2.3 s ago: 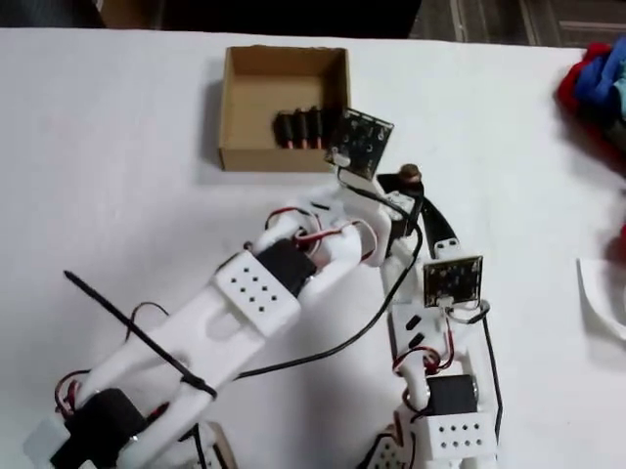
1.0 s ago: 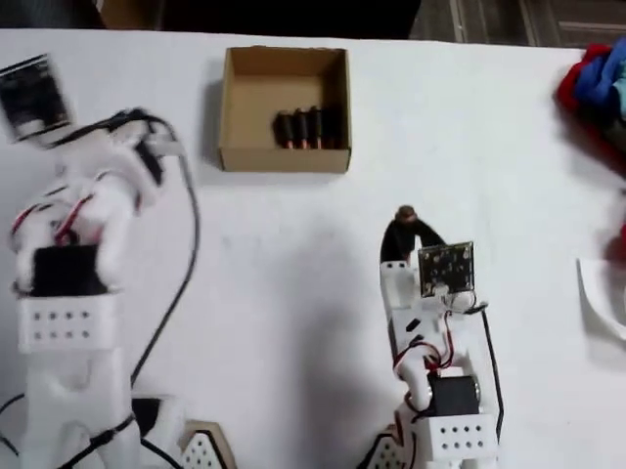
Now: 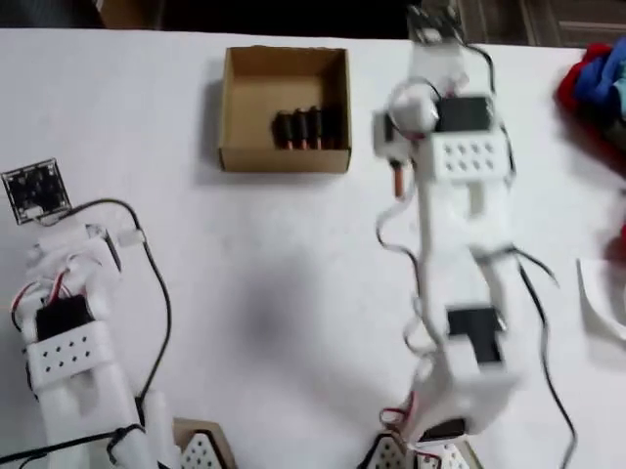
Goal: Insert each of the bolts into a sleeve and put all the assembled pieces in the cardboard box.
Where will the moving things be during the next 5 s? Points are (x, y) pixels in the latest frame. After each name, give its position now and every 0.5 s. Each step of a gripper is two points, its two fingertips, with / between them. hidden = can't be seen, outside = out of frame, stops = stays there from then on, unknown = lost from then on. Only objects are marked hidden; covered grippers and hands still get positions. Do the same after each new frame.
bolt in black sleeve: (396, 165) (320, 137) hidden (277, 115) (275, 124) (273, 127) (269, 132) (261, 134) stops
left gripper: (90, 262)/(72, 269) (97, 273)/(79, 278) (96, 273)/(79, 279) (97, 274)/(79, 279) (97, 274)/(79, 279) (97, 274)/(79, 279) (97, 274)/(79, 279) (97, 274)/(79, 279) (111, 271)/(93, 275) (138, 266)/(119, 267) (136, 274)/(118, 274)
right gripper: (388, 159)/(405, 157) (306, 127)/(321, 123) (288, 117)/(303, 112) (270, 117)/(284, 112) (268, 126)/(283, 121) (266, 129)/(281, 124) (266, 132)/(283, 126) (276, 128)/(298, 122) (323, 119)/(345, 115) (401, 118)/(424, 120) (465, 165)/(489, 171)

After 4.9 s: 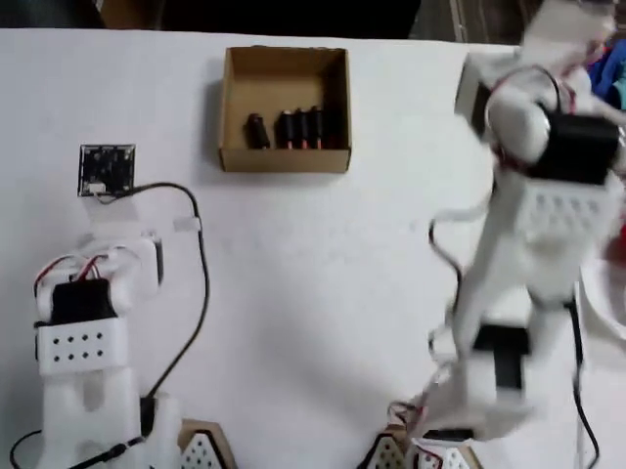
left gripper: (136, 268)/(117, 268) (138, 297)/(119, 297) (138, 320)/(120, 315) (140, 295)/(124, 291) (140, 310)/(128, 308) (141, 325)/(132, 324) (147, 347)/(139, 347) (173, 350)/(165, 348) (179, 352)/(171, 350) stops
right gripper: (469, 138)/(494, 145) (446, 272)/(471, 278) (431, 279)/(453, 284) (418, 311)/(433, 314) (418, 311)/(433, 314) (418, 311)/(433, 314) (417, 323)/(427, 325) (414, 325)/(424, 327) stops

